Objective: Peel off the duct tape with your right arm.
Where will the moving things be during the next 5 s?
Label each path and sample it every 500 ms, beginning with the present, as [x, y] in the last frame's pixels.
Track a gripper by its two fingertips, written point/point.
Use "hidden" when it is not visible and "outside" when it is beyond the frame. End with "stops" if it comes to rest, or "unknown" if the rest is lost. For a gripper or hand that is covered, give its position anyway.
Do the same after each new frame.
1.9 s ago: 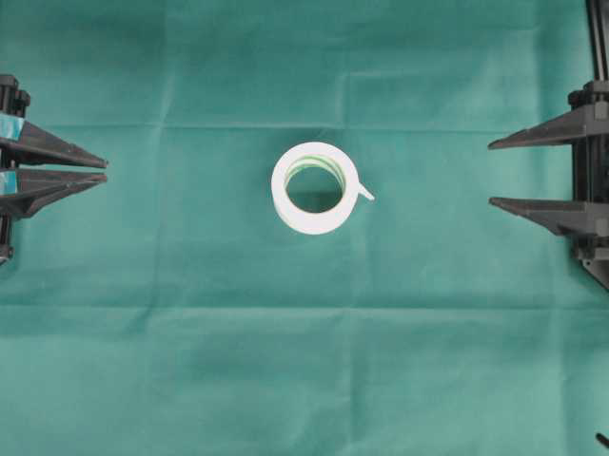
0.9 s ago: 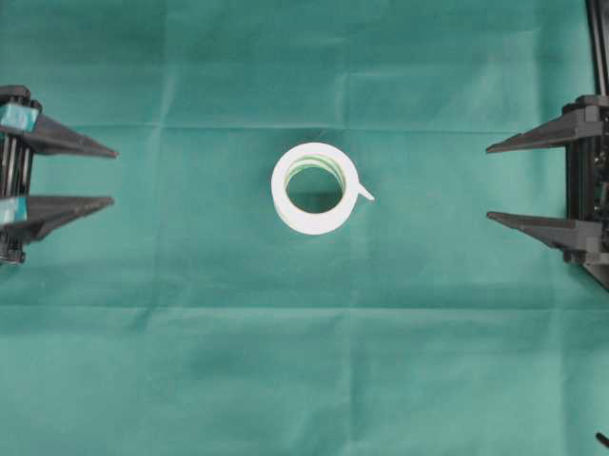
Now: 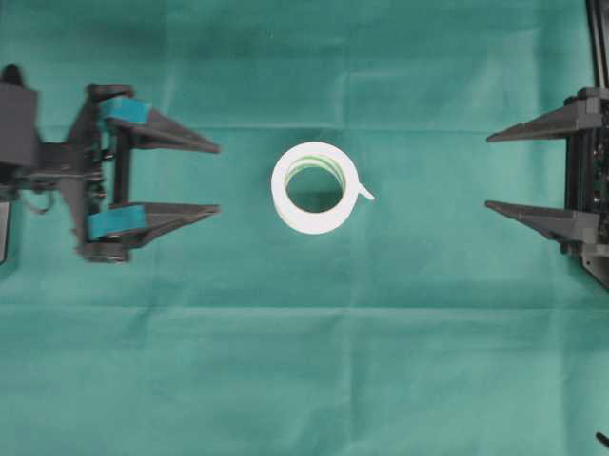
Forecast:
robot's left gripper: [220, 147]/[216, 219] [288, 145]/[288, 215] [304, 159]/[304, 226] [304, 175]/[302, 238] [313, 182]/[309, 242] [318, 193]/[315, 248] [324, 201]/[321, 253] [324, 200]/[322, 251] [315, 217]/[314, 232] [312, 223]/[310, 236] [323, 216]/[321, 231]

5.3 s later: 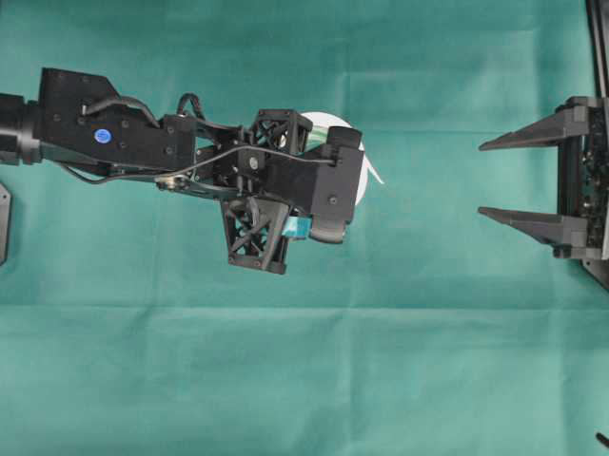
white duct tape roll: [315, 169] [321, 167] [322, 166] [322, 167] [321, 168] [319, 169] [319, 169] [319, 170] [318, 171] [317, 173] [315, 183]
robot's left gripper: [329, 206]/[326, 222] [333, 207]/[329, 224] [333, 207]/[329, 224] [333, 207]/[329, 224] [333, 211]/[329, 228] [333, 211]/[329, 228] [333, 214]/[328, 231] [333, 215]/[328, 232] [333, 214]/[328, 231] [331, 214]/[326, 231] [315, 244]/[307, 259]
robot's right gripper: [484, 216]/[480, 147] [470, 217]/[467, 150] [425, 218]/[423, 152] [382, 209]/[382, 144] [379, 184]/[379, 159] [379, 167]/[380, 159] [379, 162]/[379, 159] [378, 166]/[378, 164] [376, 169]/[376, 168] [378, 165]/[378, 164] [378, 165]/[378, 164]

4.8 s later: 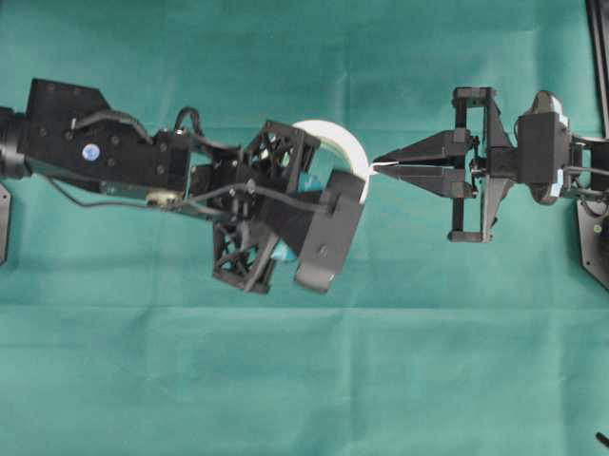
white duct tape roll: [315, 176] [314, 196] [314, 215] [320, 232] [334, 230] [345, 208] [327, 160] [284, 94] [246, 80] [235, 79] [233, 77]
robot's left gripper: [322, 229]/[316, 245] [304, 257]/[295, 272] [296, 278]/[286, 292] [300, 282]/[289, 296] [317, 289]/[306, 303] [325, 281]/[316, 295] [305, 228]/[301, 245] [262, 155]/[264, 176] [229, 148]/[233, 170] [231, 150]/[235, 172] [231, 153]/[235, 174]
robot's right gripper: [378, 164]/[378, 164] [378, 165]/[378, 164] [380, 143]/[380, 143] [381, 95]/[381, 94] [344, 78]/[344, 77] [337, 76]/[337, 76] [338, 82]/[338, 81] [337, 91]/[337, 90] [346, 97]/[346, 97] [353, 108]/[353, 108] [377, 118]/[377, 117]

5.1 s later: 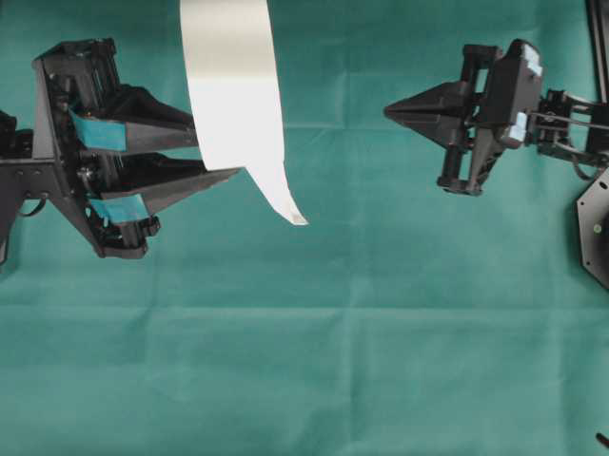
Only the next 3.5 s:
white duct tape roll: [232, 76] [239, 66] [242, 65] [243, 66] [247, 71] [267, 93] [293, 119] [318, 146]
robot's left gripper: [230, 148]/[234, 169] [232, 119]/[235, 140] [235, 121]/[237, 142] [235, 121]/[237, 142] [237, 126]/[239, 146] [241, 138]/[242, 158] [270, 168]/[269, 186] [315, 183]/[313, 199]
robot's right gripper: [384, 118]/[384, 117] [435, 119]/[435, 119] [507, 132]/[507, 132] [511, 149]/[511, 148] [512, 153]/[512, 152] stops

